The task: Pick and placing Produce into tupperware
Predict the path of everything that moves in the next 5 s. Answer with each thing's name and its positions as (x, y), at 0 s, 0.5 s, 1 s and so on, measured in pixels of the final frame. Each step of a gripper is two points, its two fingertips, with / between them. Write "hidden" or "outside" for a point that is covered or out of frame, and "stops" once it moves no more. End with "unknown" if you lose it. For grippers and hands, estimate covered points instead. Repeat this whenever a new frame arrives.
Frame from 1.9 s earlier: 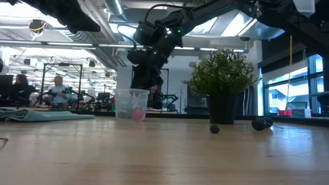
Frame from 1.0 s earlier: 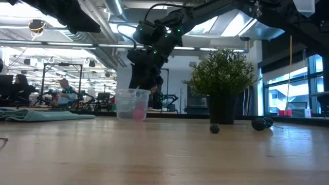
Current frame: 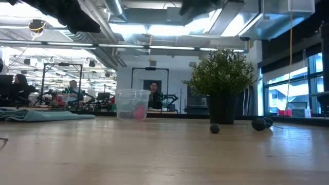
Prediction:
dark cherry: (259, 124) (259, 124) (259, 124) (259, 124) (259, 124) (259, 124) (259, 124) hidden hidden (137, 37) (134, 72)
robot's right gripper: (181, 15)/(189, 20) (214, 39)/(220, 49) (241, 83)/(244, 89) (249, 103)/(254, 107) (244, 121)/(249, 122) (248, 133)/(253, 133) (249, 133)/(252, 134) (204, 81)/(207, 85) outside/(166, 0) (138, 26)/(141, 29) (129, 74)/(132, 77)

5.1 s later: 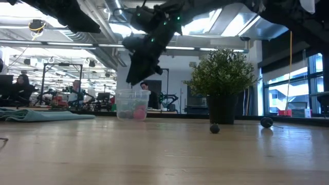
dark cherry: (133, 80) (133, 90) (132, 99) (131, 106) (129, 114) stops
dark cherry: (266, 122) (266, 122) (266, 122) (266, 122) (266, 122) (266, 122) (266, 122) (266, 122) (266, 122) (263, 117) (249, 93)
robot's right gripper: (128, 80)/(131, 82) (127, 90)/(132, 92) (126, 89)/(133, 93) (135, 31)/(142, 38) (187, 28)/(196, 34) (235, 54)/(241, 59) (255, 98)/(261, 102) (258, 106)/(262, 110) (257, 118)/(263, 120) (257, 130)/(263, 131) (259, 130)/(262, 131)

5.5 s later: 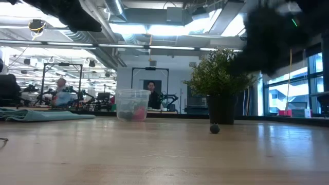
dark cherry: (235, 69) (187, 39) (155, 33) (148, 62) (140, 92) (135, 110) stops
robot's right gripper: (224, 74)/(226, 79) outside/(184, 5) (140, 33)/(143, 38) (126, 81)/(130, 84) (131, 93)/(135, 95) (126, 89)/(134, 93) (134, 32)/(142, 39) (160, 14)/(172, 19) (192, 31)/(206, 43) (218, 79)/(228, 85) (215, 106)/(221, 109)

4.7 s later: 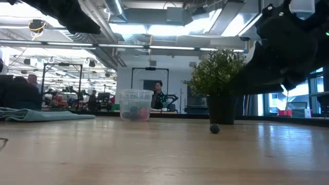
robot's left gripper: (100, 32)/(99, 29) (100, 33)/(99, 29) (96, 38)/(95, 35) stops
robot's right gripper: (223, 91)/(231, 96) (206, 115)/(214, 118) (204, 133)/(212, 133) (197, 136)/(203, 136) (206, 146)/(211, 144) (210, 149)/(214, 147) (211, 149)/(215, 147) (213, 148)/(216, 148) (182, 93)/(184, 96) (149, 42)/(151, 44) (135, 61)/(137, 62)

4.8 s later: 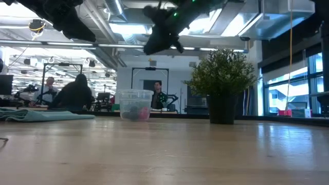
small blueberry: hidden (139, 85) (137, 100) (136, 113) stops
robot's left gripper: (95, 40)/(94, 37) (95, 40)/(94, 38) (92, 44)/(91, 41) (93, 43)/(91, 41) (93, 32)/(89, 28) (91, 19)/(86, 14) (102, 27)/(95, 19) (103, 21)/(89, 4) (82, 24)/(38, 2) (81, 48)/(15, 32) (43, 116)/outside
robot's right gripper: (145, 50)/(147, 52) (133, 84)/(135, 86) (132, 90)/(136, 92) (124, 69)/(132, 74) (143, 23)/(150, 29) (194, 15)/(201, 20) (221, 32)/(226, 39) (225, 37)/(229, 44) (224, 37)/(227, 44) (224, 37)/(227, 45) (225, 40)/(227, 48)

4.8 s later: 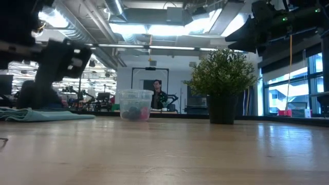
red cherry with stem: hidden hidden hidden (1, 134) (3, 135) (3, 135) hidden hidden hidden (140, 94) (141, 106)
robot's left gripper: (47, 96)/outside (45, 127)/outside (27, 144)/outside (19, 146)/outside (7, 146)/outside (62, 118)/(52, 119) (150, 48)/(149, 46) (146, 68)/(148, 67) (142, 86)/(143, 86) (141, 87)/(144, 87) (145, 77)/(149, 74)

